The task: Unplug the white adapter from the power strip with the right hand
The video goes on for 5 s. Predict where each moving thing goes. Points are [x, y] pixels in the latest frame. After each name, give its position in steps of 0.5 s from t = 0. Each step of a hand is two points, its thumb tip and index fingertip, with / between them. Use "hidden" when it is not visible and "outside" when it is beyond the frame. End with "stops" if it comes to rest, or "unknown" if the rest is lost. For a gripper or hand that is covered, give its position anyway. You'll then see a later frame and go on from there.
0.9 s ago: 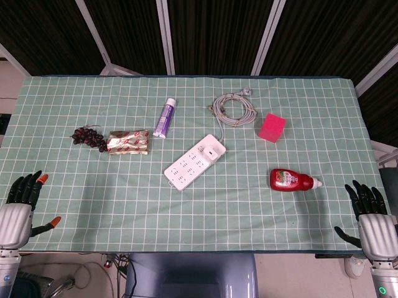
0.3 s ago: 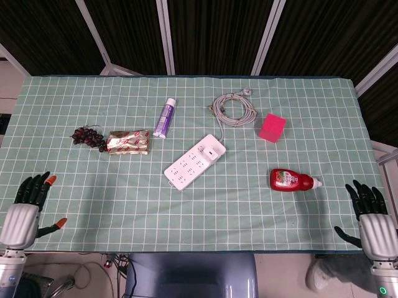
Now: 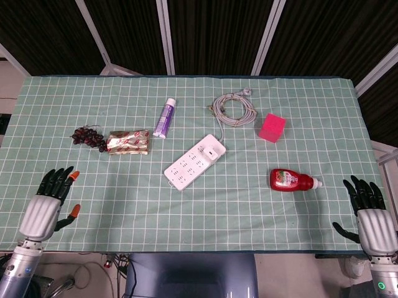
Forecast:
left robot hand: [79, 205]/[78, 172] [131, 192]/[144, 166] [166, 190]/[180, 167] [173, 193]/[188, 171] [176, 196]/[190, 175] stops
right robot hand: [333, 223]/[344, 180] [313, 205]/[316, 161] [291, 184]/[287, 140] [261, 174]/[248, 131] [240, 172]/[223, 132] [234, 171]/[216, 133] [228, 170]/[209, 136] [222, 169]/[202, 142] [217, 169]/[199, 144] [217, 168]/[201, 145] [214, 165]/[202, 146]

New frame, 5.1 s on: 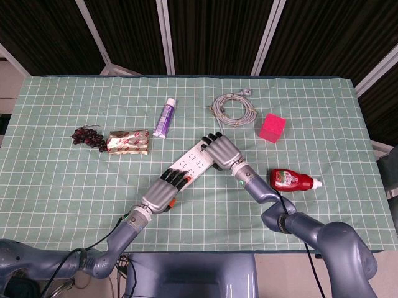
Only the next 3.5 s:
white adapter: [210, 153] [210, 153] [211, 150] [211, 149] [210, 149] [214, 146] [239, 163] [245, 173]
left robot hand: [175, 199]/[190, 178] [175, 199]/[191, 178] [175, 199]/[191, 177] [176, 199]/[192, 178] [177, 199]/[192, 178] [176, 183]/[187, 157] [142, 176]/[144, 143] [107, 192]/[102, 155]
right robot hand: [213, 165]/[202, 147] [213, 164]/[202, 147] [214, 162]/[203, 143] [214, 161]/[203, 142] [214, 160]/[202, 142] [219, 155]/[207, 136] [244, 173]/[235, 152] [257, 184]/[246, 154]

